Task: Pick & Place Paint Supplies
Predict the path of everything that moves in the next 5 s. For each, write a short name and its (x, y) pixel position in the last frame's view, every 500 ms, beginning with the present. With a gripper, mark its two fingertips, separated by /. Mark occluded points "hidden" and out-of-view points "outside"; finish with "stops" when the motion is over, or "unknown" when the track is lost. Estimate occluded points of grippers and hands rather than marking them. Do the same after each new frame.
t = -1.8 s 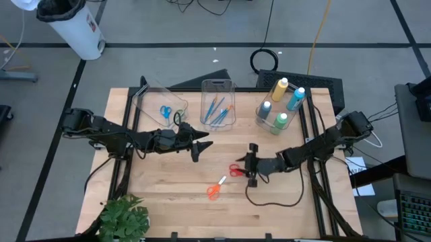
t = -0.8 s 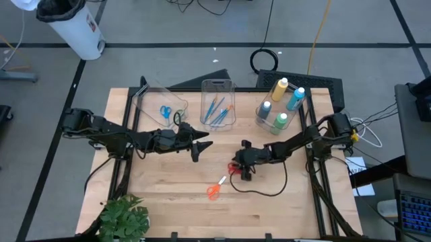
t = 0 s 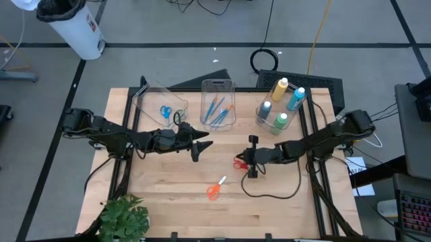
red scissors: (242, 165) (244, 159) stops
robot's left gripper: (210, 133)/(213, 142) (210, 135)/(214, 143) (230, 147)/(232, 156) (239, 151)/(242, 160) (238, 148)/(242, 156) (238, 150)/(242, 157) (238, 149)/(242, 157) (238, 149)/(242, 156) (240, 151)/(244, 158) (245, 155)/(248, 163) (244, 154)/(248, 162)
robot's right gripper: (237, 155)/(237, 155) (240, 150)/(240, 150) stops

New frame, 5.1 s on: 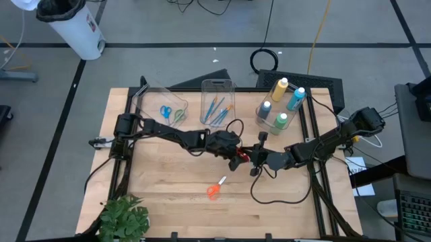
red scissors: (244, 157) (244, 156) (244, 155) (244, 156) (245, 156) (245, 156) (244, 157) (244, 157) (244, 157) (244, 157) (248, 170)
robot's left gripper: (244, 153)/(248, 161) (246, 157)/(247, 159) (247, 156)/(247, 157) (246, 157)/(247, 158) (247, 156)/(247, 157) (247, 157)/(247, 158) (247, 157)/(247, 158) (245, 157)/(246, 158) (245, 157)/(246, 158) (246, 157)/(246, 158) (250, 170)/(250, 171)
robot's right gripper: (240, 148)/(240, 148) (240, 148)/(240, 148) (241, 149)/(242, 144) (254, 147)/(256, 140) (260, 154)/(259, 148) (263, 151)/(263, 147) (273, 158)/(271, 154) (280, 156)/(278, 153) (281, 155)/(280, 154) (273, 150)/(273, 150) (271, 146)/(271, 146)

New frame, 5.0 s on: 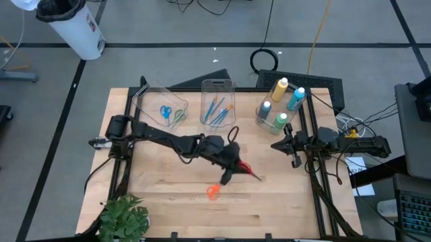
red scissors: (248, 170) (229, 200) (213, 220) (214, 222) (231, 200) (195, 151) (160, 116) stops
robot's left gripper: (250, 170)/(250, 171) (233, 205)/(232, 206) (213, 227)/(212, 227) (222, 229)/(220, 230) (231, 220)/(230, 221) (205, 130)/(206, 132) (162, 107)/(164, 107) (156, 108)/(157, 109) (159, 108)/(161, 109) (155, 106)/(164, 110) (168, 102)/(178, 107)

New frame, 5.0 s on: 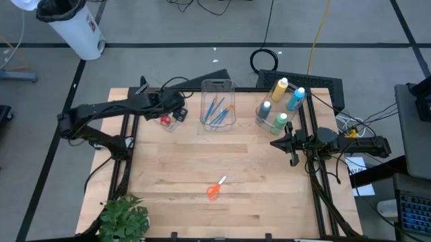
orange scissors: (215, 189) (215, 189) (215, 189) (217, 186) (221, 179) (222, 177) (222, 176) (221, 174) (221, 171) (226, 167) (235, 174)
robot's left gripper: (168, 102)/(178, 107) (196, 121)/(204, 130) (216, 179)/(217, 192) (212, 201)/(212, 213) (211, 185)/(212, 196) (215, 180)/(214, 192) (216, 178)/(216, 191) (215, 180)/(215, 187) (214, 178)/(214, 178) (222, 174)/(222, 174) (231, 181)/(231, 181)

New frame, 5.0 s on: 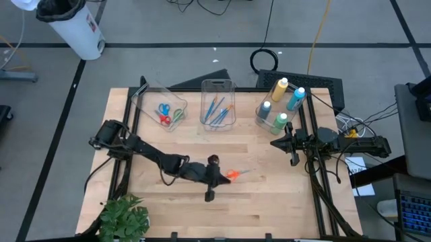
orange scissors: (235, 174) (235, 179) (231, 180) (213, 166) (197, 152) (181, 127) (152, 105) (161, 108) (172, 113) (156, 108) hidden
robot's left gripper: (231, 181)/(231, 181) (231, 189)/(231, 189) (228, 191)/(228, 191) (208, 174)/(208, 174) (194, 163)/(194, 163) (189, 141)/(189, 141) (157, 111)/(157, 111) (167, 122)/(167, 122) (176, 121)/(176, 121) (162, 115)/(162, 115) (160, 114)/(166, 114)

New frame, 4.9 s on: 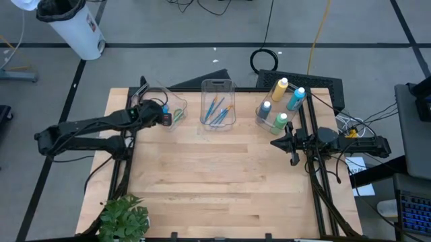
robot's left gripper: (161, 114)/(164, 114) (166, 108)/(173, 112) (172, 124)/(176, 134) (166, 128)/(167, 140) stops

